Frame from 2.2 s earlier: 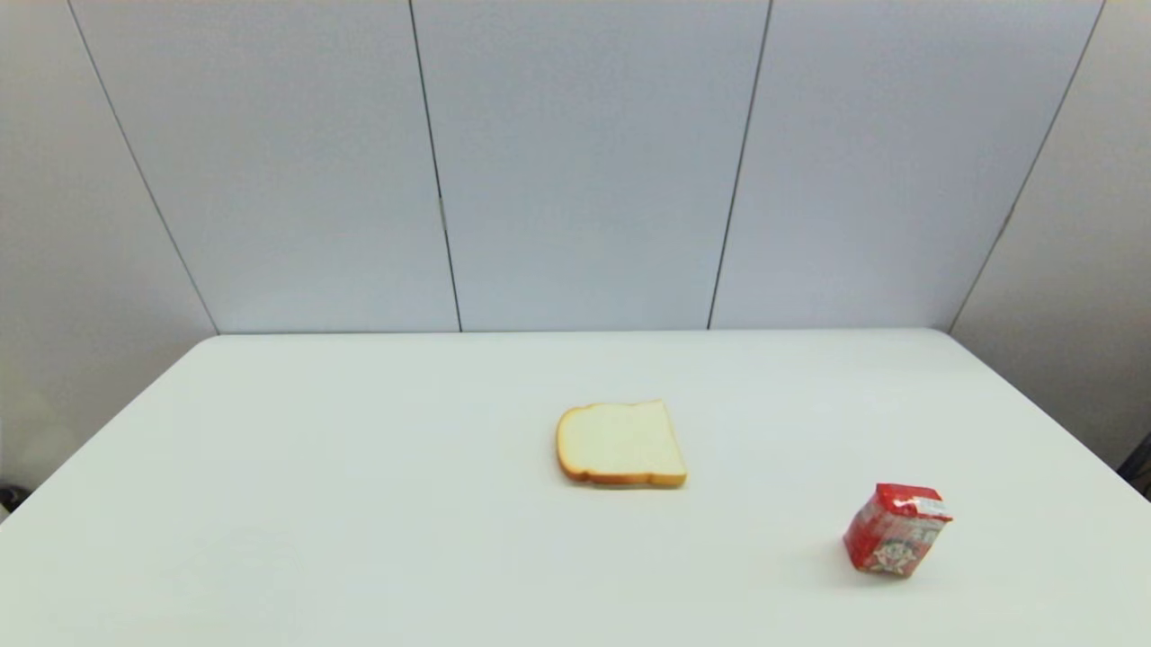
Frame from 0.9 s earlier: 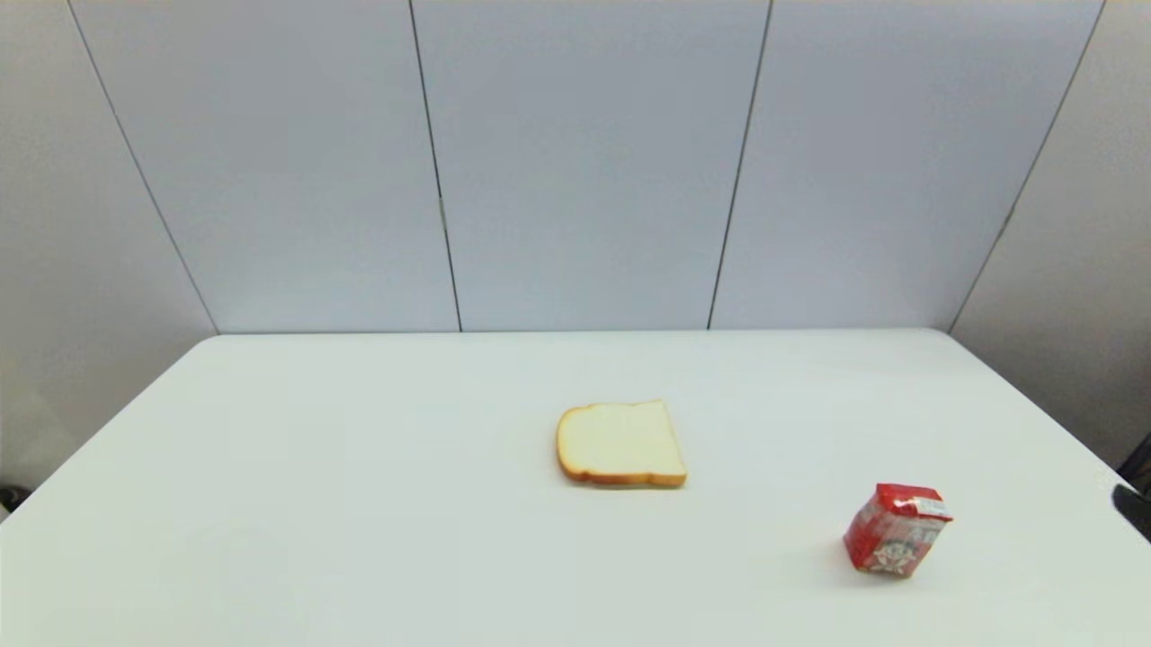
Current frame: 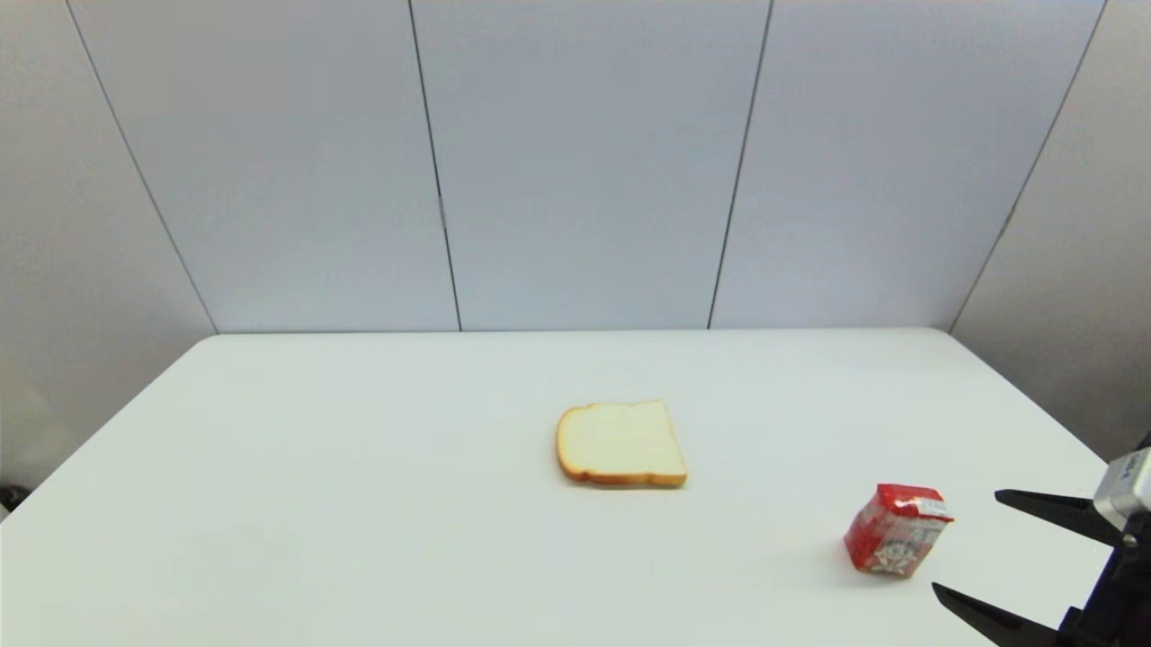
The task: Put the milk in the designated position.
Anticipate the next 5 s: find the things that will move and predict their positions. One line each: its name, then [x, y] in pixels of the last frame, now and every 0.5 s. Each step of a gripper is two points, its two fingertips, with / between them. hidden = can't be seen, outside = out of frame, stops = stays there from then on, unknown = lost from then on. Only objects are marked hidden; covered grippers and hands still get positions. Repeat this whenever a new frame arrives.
red milk carton: [896, 528] [896, 528] [896, 528] [896, 528] [896, 528] [896, 528] [898, 515] [900, 486] [895, 426] [868, 287] [747, 287]
robot's right gripper: [935, 596]/[992, 509] [917, 589]/[971, 509] [894, 567]/[944, 490] [895, 568]/[945, 496] [881, 572]/[918, 492] [875, 561]/[912, 484] [887, 546]/[906, 509] [897, 536]/[902, 525] [905, 454]/[912, 444] [867, 301]/[875, 292] [747, 303]/[757, 296]

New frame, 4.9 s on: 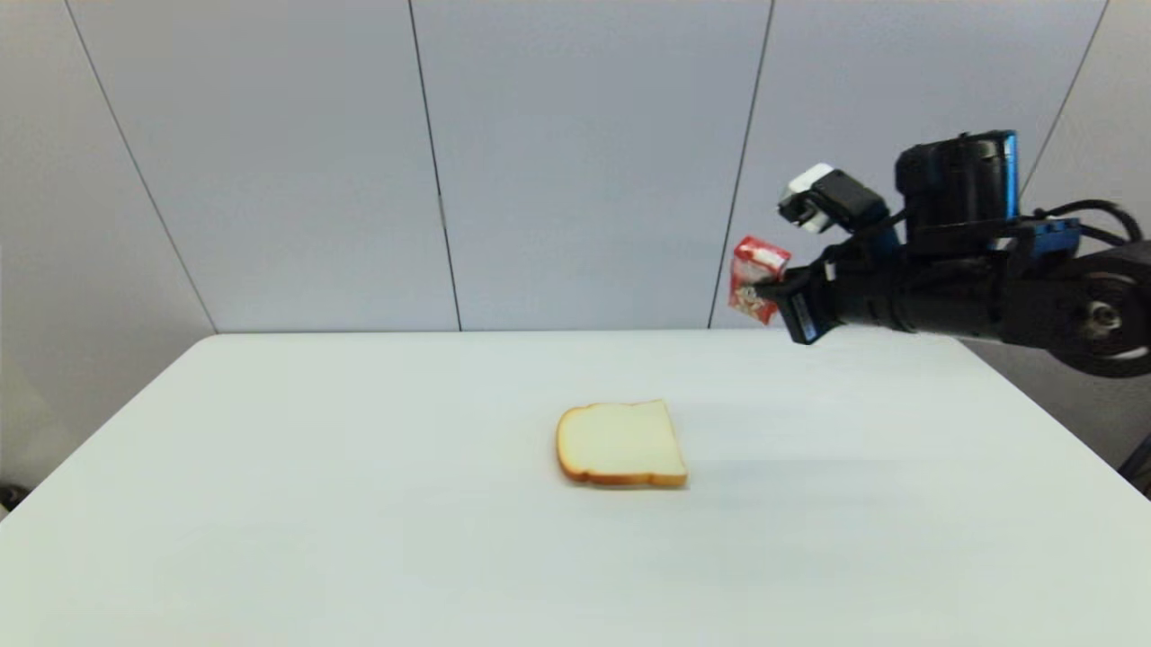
red milk carton: [759, 280] [677, 320] [629, 323] [614, 340] [609, 347] stops
robot's right gripper: [763, 296]/[772, 289] [680, 332]/[688, 325] [632, 332]/[641, 329] [610, 347]/[619, 345] [609, 355]/[618, 353] [594, 361]/[632, 350] [593, 363]/[647, 347] [636, 354]/[705, 333] [912, 343]/[1015, 324] outside outside

